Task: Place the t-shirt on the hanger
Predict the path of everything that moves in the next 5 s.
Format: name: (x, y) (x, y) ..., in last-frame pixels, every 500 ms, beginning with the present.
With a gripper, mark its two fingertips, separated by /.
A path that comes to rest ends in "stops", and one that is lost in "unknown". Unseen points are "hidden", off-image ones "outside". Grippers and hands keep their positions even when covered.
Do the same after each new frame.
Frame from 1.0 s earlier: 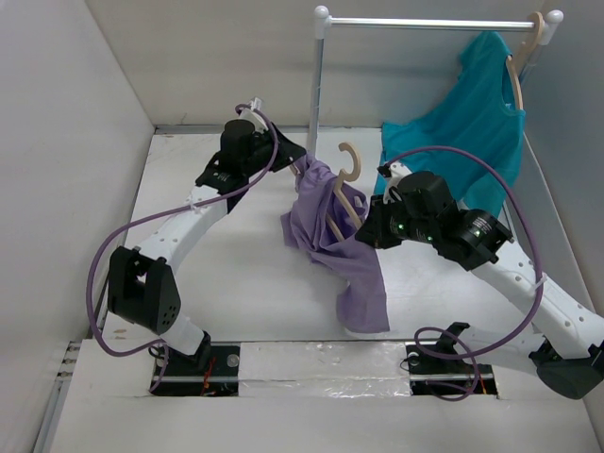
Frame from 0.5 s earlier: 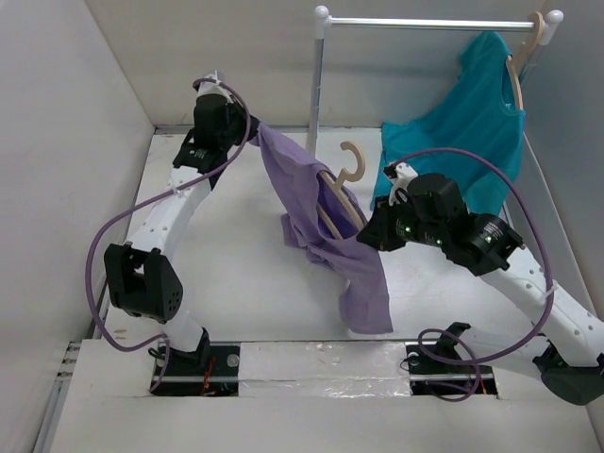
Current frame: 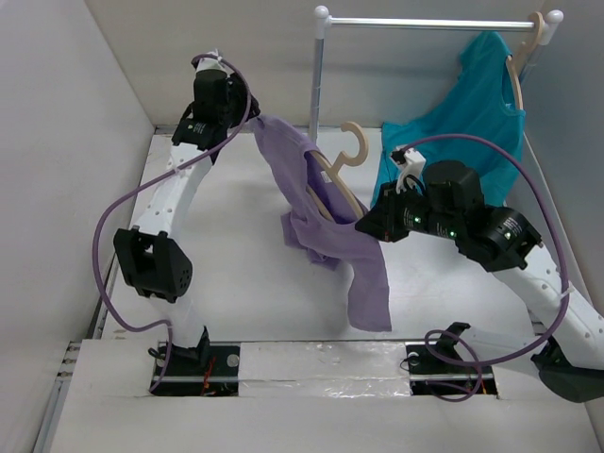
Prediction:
wooden hanger: (333, 184) (341, 171) (344, 167) (342, 165) (330, 170) (327, 176) (326, 181) (326, 188) (327, 191) (330, 193) (335, 190)
robot's left gripper: (239, 110)/(255, 103) (282, 129)/(293, 128) (299, 149)/(316, 146) (313, 139)/(327, 131) (320, 138)/(327, 132) (324, 138)/(328, 134) (326, 145)/(330, 141) (329, 154)/(332, 149) stops
robot's right gripper: (357, 223)/(358, 223) (362, 205)/(363, 205) (364, 203)/(365, 203) (360, 204)/(361, 203) (349, 208)/(350, 208) (347, 216)/(350, 215) (347, 209)/(356, 207) (336, 214)/(342, 213) (330, 217)/(342, 214) (331, 224)/(345, 220) (342, 219)/(343, 218)

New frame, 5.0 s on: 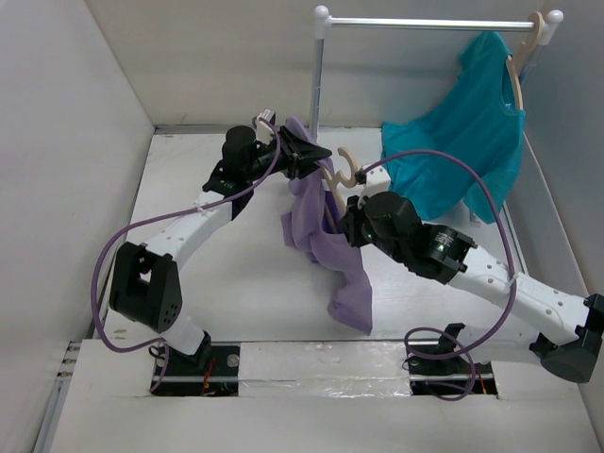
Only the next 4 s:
purple t-shirt: (327, 226) (344, 204) (380, 173) (419, 146) (431, 134) (430, 134) (429, 135) (434, 141) (436, 146)
wooden hanger: (332, 193) (368, 160) (424, 110) (469, 70) (490, 60) (488, 64) (485, 67) (482, 69) (479, 70)
robot's left gripper: (329, 158)/(330, 152) (311, 138)/(322, 124) (285, 140)/(291, 139) (273, 180)/(282, 180) (273, 190)/(282, 189) (275, 190)/(283, 190) (276, 190)/(285, 189) (275, 189)/(285, 189) (243, 153)/(272, 152)
robot's right gripper: (342, 219)/(343, 218) (375, 191)/(376, 191) (423, 136)/(424, 136) (458, 101)/(459, 102) (475, 90)/(476, 91) (472, 91)/(472, 92) (469, 94)/(470, 95) (462, 84)/(482, 97) (486, 85)/(509, 105)

